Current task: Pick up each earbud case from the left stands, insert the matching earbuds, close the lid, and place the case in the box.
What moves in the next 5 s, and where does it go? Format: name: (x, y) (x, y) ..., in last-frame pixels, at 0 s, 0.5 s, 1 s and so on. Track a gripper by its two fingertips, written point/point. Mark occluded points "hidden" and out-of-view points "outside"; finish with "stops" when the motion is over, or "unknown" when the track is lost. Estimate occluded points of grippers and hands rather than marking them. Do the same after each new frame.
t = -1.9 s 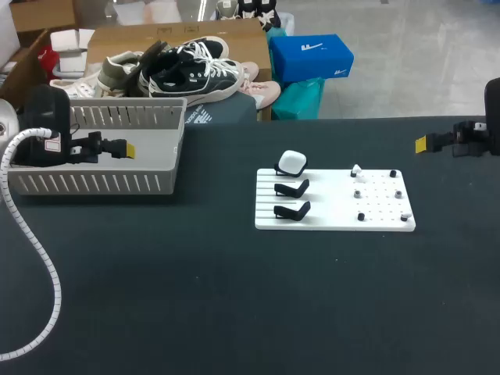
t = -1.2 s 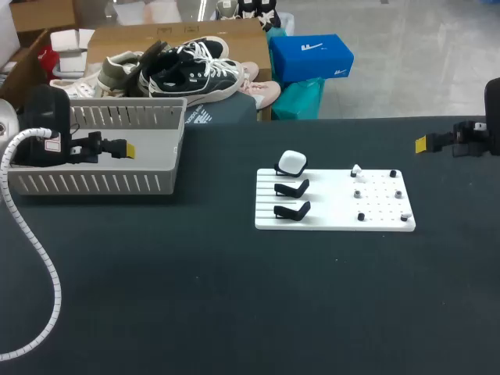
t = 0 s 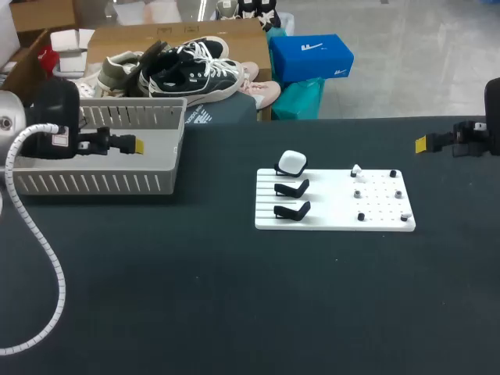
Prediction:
robot's left gripper: (106, 150)/(141, 148) (145, 125)/(175, 141) (165, 106)/(181, 136) (196, 117)/(198, 149) (224, 125)/(226, 154) (248, 133)/(249, 160) (263, 141)/(265, 164) (269, 150)/(271, 165) (275, 154)/(277, 169) (282, 155)/(284, 168) (285, 158)/(287, 169)

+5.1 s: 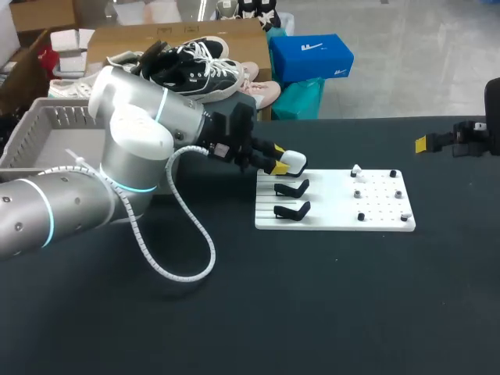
white earbud case: (292, 162) (292, 162) (293, 162) (291, 154) (286, 141) (281, 136) (279, 140) (284, 145) (296, 153) (305, 160) (307, 166)
robot's left gripper: (285, 157)/(287, 169) (288, 159)/(288, 170) (288, 161)/(289, 170) (286, 159)/(287, 166) (282, 135)/(281, 143) (278, 138)/(277, 147) (275, 141)/(274, 150) (276, 143)/(275, 152) (296, 155)/(295, 164) (303, 158)/(302, 167) (305, 167)/(304, 175)
robot's right gripper: (419, 148)/(453, 151) (419, 148)/(453, 151) (419, 148)/(453, 151) (419, 148)/(453, 151) (419, 148)/(453, 151) (419, 148)/(453, 151) (419, 148)/(453, 151) (419, 148)/(453, 151) (419, 148)/(453, 151) (419, 148)/(453, 151) (400, 156)/(434, 152)

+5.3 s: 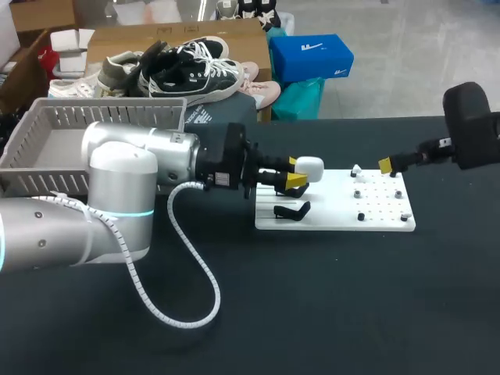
robot's right gripper: (384, 167)/(417, 159) (357, 176)/(388, 165) (335, 179)/(366, 169) (321, 182)/(353, 171) (313, 182)/(345, 170) (316, 177)/(348, 168) (314, 177)/(346, 167) (314, 176)/(346, 166) (313, 167)/(346, 157) (333, 159)/(368, 148) (370, 183)/(407, 168)

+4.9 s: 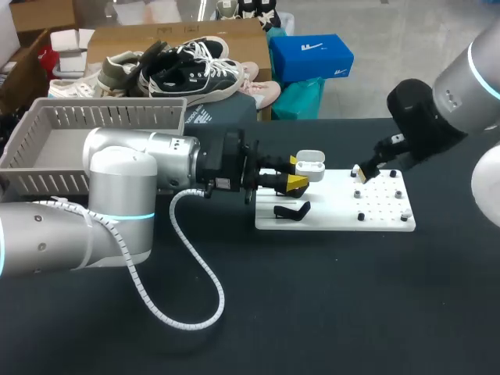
robot's right gripper: (364, 177)/(401, 165) (389, 203)/(428, 181) (401, 216)/(435, 201) (402, 214)/(425, 207) (401, 217)/(420, 211) (403, 218)/(417, 213) (403, 218)/(415, 215) (405, 217)/(413, 215) (402, 203)/(409, 200) (376, 170)/(383, 166) (336, 155)/(343, 151)

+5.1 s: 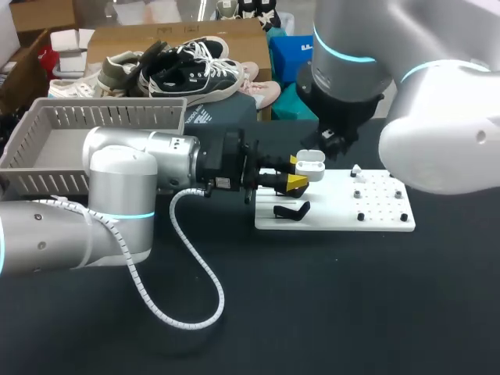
white earbud: hidden hidden (341, 146) hidden hidden (321, 151) (318, 154) (316, 157) (315, 160) stops
robot's right gripper: (334, 155)/(340, 151) (333, 154)/(340, 149) (335, 159)/(343, 156) (328, 160)/(337, 158) (332, 163)/(340, 162) (320, 155)/(329, 154) (318, 153)/(326, 153) (315, 159)/(323, 159) (315, 162)/(323, 162) stops

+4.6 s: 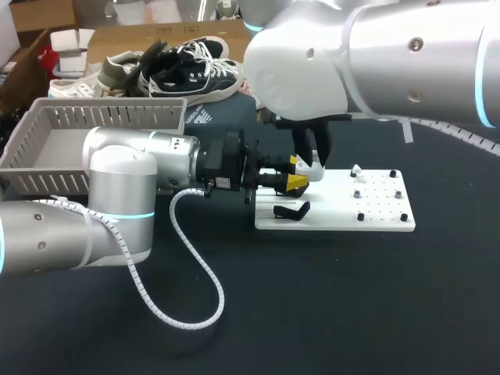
robot's right gripper: (315, 163)/(323, 163) (311, 166)/(325, 165) (314, 149)/(330, 150) (343, 135)/(368, 137) (366, 133)/(390, 137) (358, 149)/(387, 155) (355, 162)/(376, 168) (352, 168)/(371, 175) (350, 169)/(366, 176) (350, 171)/(362, 176) (353, 171)/(360, 174)

